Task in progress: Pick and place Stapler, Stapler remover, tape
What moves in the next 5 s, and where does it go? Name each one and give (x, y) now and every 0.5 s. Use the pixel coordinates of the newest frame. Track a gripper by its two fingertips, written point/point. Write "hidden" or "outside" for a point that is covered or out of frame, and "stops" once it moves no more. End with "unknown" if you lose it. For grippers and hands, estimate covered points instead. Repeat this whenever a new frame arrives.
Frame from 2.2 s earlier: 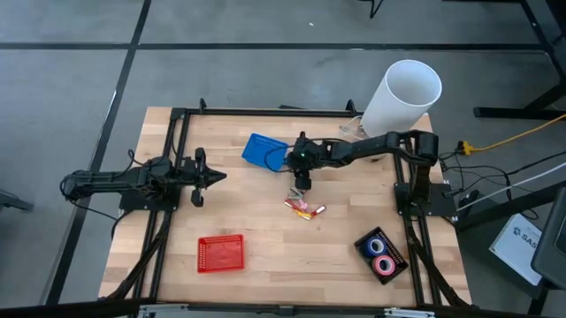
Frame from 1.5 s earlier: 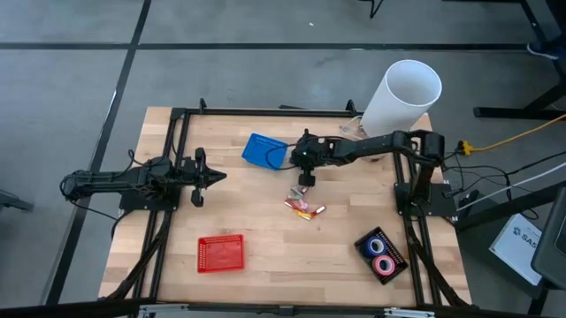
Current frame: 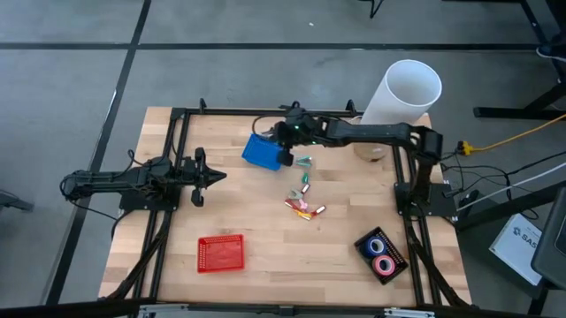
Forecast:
dark blue staple remover: (268, 135) (268, 152) (272, 161) stops
teal staple remover: (304, 162) (304, 162) (304, 162) hidden hidden hidden hidden hidden (304, 161) (304, 156) (294, 142)
robot's right gripper: (271, 138)/(271, 138) (270, 153)/(270, 153) (274, 161)/(274, 161) (276, 164)/(276, 161) (280, 160)/(280, 151) (296, 162)/(297, 154) (310, 165)/(312, 156) (307, 167)/(308, 158) (307, 161)/(307, 160) (309, 158)/(309, 158) (298, 144)/(298, 144)

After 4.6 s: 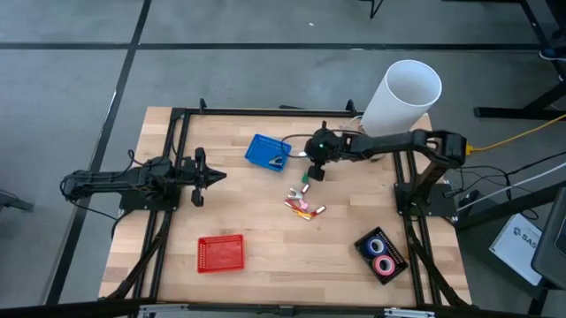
teal staple remover: (303, 155) (292, 139) (282, 144) (272, 150) (267, 154) stops
robot's right gripper: (308, 156)/(308, 156) (295, 141)/(295, 141) (271, 132)/(271, 132) (266, 145)/(266, 145) (268, 153)/(268, 152) (266, 152)/(267, 145) (271, 151)/(273, 142) (286, 163)/(288, 154) (297, 175)/(300, 167) (301, 189)/(299, 179) (296, 194)/(295, 184)

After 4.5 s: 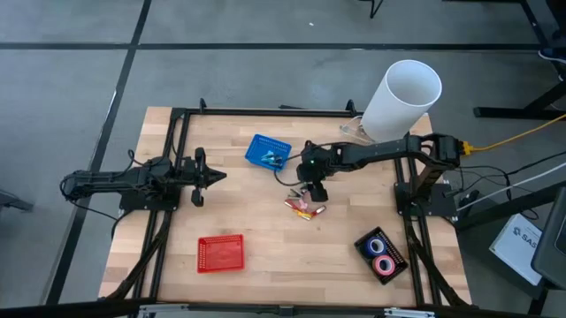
light blue staple remover: (295, 194) (295, 192) (295, 190) (294, 187) (281, 165) (271, 151) (270, 150) (269, 151) (265, 149) stops
robot's right gripper: (301, 189)/(299, 179) (296, 194)/(295, 184) (295, 192)/(295, 188) (295, 184)/(295, 184) (281, 153)/(281, 153) (273, 139)/(273, 139) (272, 139)/(272, 139) (271, 141)/(271, 141) (271, 144)/(271, 141) (269, 153)/(271, 145) (266, 167)/(268, 159)

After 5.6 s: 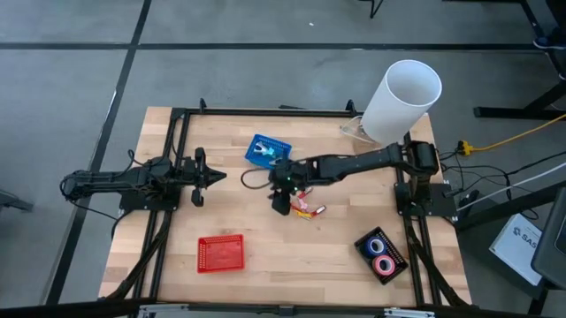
robot's right gripper: (269, 197)/(271, 189) (277, 226)/(279, 218) (277, 226)/(280, 217) (277, 225)/(280, 216) (278, 228)/(280, 219) (302, 222)/(306, 213) (308, 213)/(312, 205) (303, 211)/(309, 204) (304, 213)/(309, 206) (303, 207)/(308, 201) (306, 207)/(306, 207)

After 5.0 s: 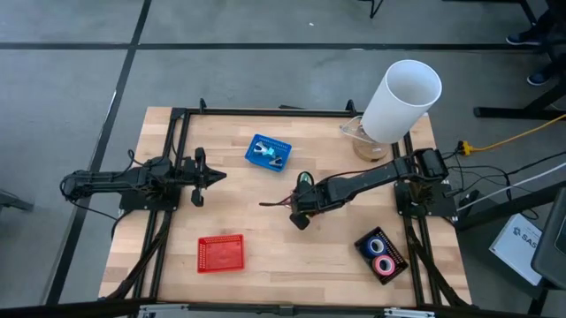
pink staple remover: hidden hidden hidden (272, 139) (261, 148) hidden hidden (259, 156) stops
robot's right gripper: (306, 207)/(306, 207) (303, 205)/(303, 205) (288, 172)/(288, 172) (275, 137)/(275, 137) (267, 142)/(267, 142) (262, 155)/(263, 153) (251, 184)/(248, 173) (264, 201)/(261, 187) (279, 207)/(276, 194) (284, 220)/(282, 208) (254, 215)/(251, 201)

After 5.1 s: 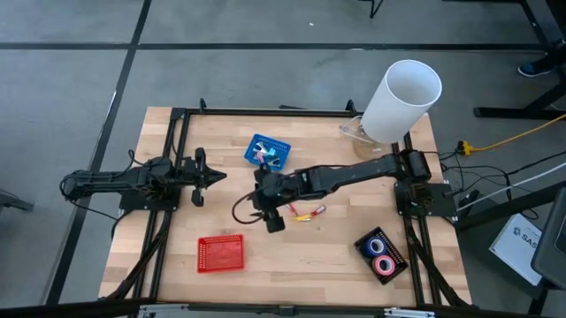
red plastic basket: (221, 254) (221, 254) (221, 254) (221, 254) (221, 254) (221, 254) (221, 254) (232, 251) (249, 238) (252, 234) (252, 234)
robot's left gripper: (227, 176)/(227, 176) (227, 176)/(227, 176) (222, 182)/(221, 183) (217, 207)/(217, 207) (211, 230)/(211, 230) (215, 238)/(215, 238) (227, 249)/(227, 249) (248, 247)/(247, 247) (263, 221)/(263, 222) (262, 212)/(262, 212) (235, 199)/(235, 200)
robot's right gripper: (251, 214)/(248, 199) (244, 211)/(244, 197) (236, 203)/(240, 188) (238, 207)/(242, 195) (261, 214)/(263, 201) (282, 203)/(284, 189) (286, 199)/(288, 185) (288, 198)/(290, 184) stops

